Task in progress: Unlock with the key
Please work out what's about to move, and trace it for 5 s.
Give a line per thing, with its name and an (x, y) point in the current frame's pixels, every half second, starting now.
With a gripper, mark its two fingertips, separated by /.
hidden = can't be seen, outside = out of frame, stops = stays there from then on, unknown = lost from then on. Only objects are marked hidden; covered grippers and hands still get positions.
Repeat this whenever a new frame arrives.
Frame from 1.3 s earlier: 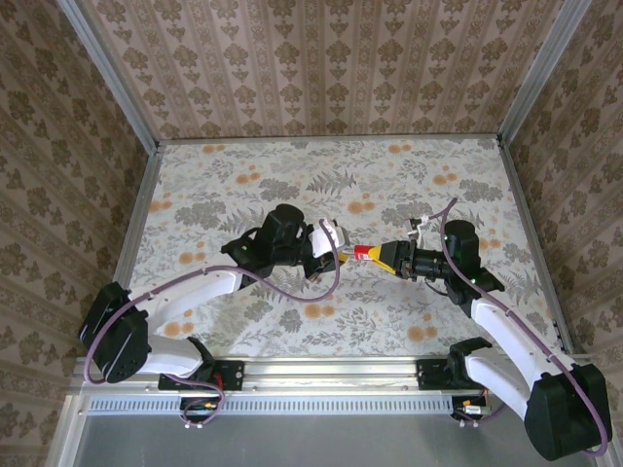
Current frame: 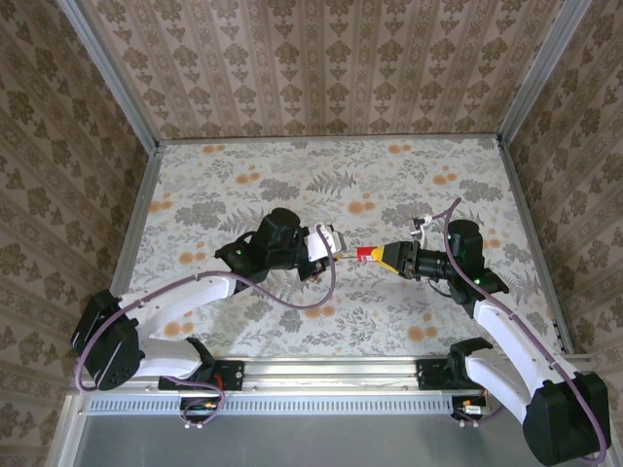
red padlock with long shackle: (360, 254) (363, 252) (366, 250) (368, 249) (369, 249) (369, 250) (369, 250) hidden hidden hidden (357, 271)
robot's left gripper: (337, 252)/(338, 253) (332, 245)/(334, 252) (340, 240)/(348, 267) (365, 238)/(370, 265) (369, 235)/(372, 252) (370, 238)/(372, 251) (356, 236)/(360, 250) (352, 250)/(356, 264) (359, 260)/(362, 274) stops
robot's right gripper: (374, 254)/(377, 257) (376, 253)/(379, 257) (376, 253)/(379, 257) (378, 250)/(381, 255) (378, 250)/(381, 255) (379, 250)/(381, 255) (402, 218)/(411, 229) (413, 226)/(424, 240) (416, 232)/(427, 247) stops

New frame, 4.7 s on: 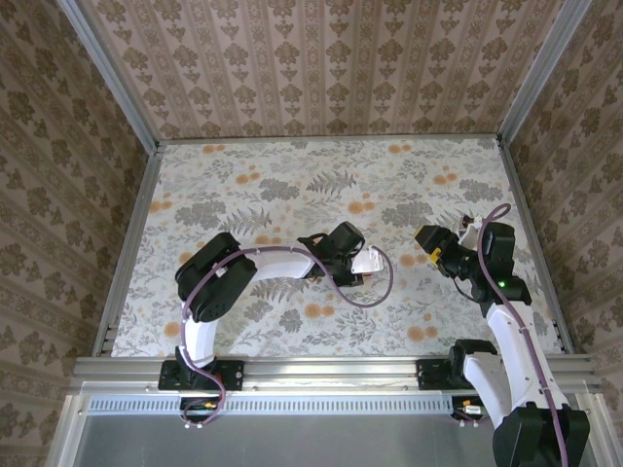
robot's left gripper: (358, 264)/(360, 277) (359, 265)/(360, 278) (360, 266)/(361, 279) (360, 266)/(362, 279) (360, 265)/(362, 281) (359, 262)/(363, 289) (332, 229)/(348, 261) (221, 201)/(259, 213) (184, 232)/(219, 232) (184, 220)/(219, 219) (184, 222)/(218, 220)
robot's right gripper: (415, 234)/(426, 248) (415, 233)/(425, 248) (415, 232)/(425, 247) (414, 232)/(424, 246) (416, 232)/(426, 246) (416, 233)/(426, 247) (411, 236)/(424, 251) (404, 220)/(438, 220) (421, 225)/(458, 222) (415, 226)/(449, 224) (416, 213)/(450, 212)

